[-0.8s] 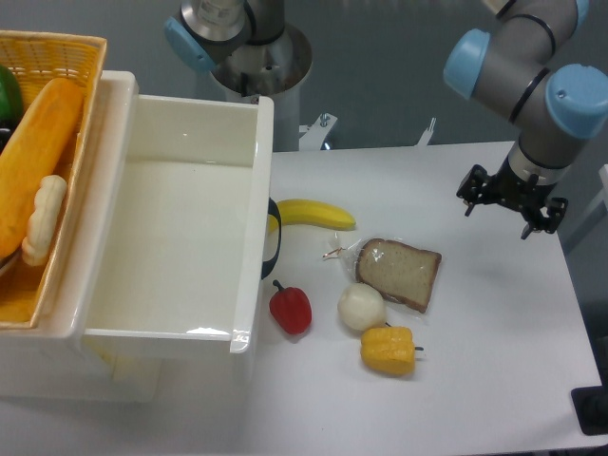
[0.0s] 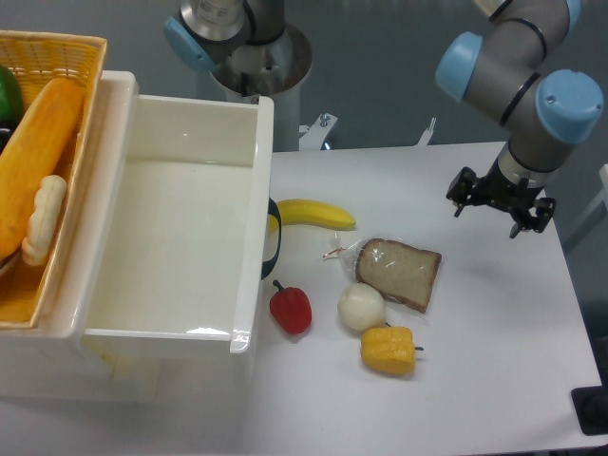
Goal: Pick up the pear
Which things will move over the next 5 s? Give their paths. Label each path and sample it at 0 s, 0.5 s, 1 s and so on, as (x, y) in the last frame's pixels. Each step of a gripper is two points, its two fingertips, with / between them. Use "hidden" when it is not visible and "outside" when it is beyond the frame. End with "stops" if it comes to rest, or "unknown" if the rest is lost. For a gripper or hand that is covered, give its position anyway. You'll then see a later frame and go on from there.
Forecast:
pale cream pear: (361, 307) (361, 307) (361, 307) (361, 307) (361, 307) (361, 307) (362, 306) (363, 306) (370, 304) (390, 298) (435, 276)
gripper: (511, 233)/(460, 212) (506, 239)/(452, 226) (473, 256)/(421, 257) (446, 264)/(398, 279) (419, 280)/(376, 300) (398, 291)/(358, 313) (392, 294)/(352, 317) (381, 298)/(349, 317) (372, 304)/(360, 311) (386, 297)/(375, 303) (444, 271)/(431, 275)

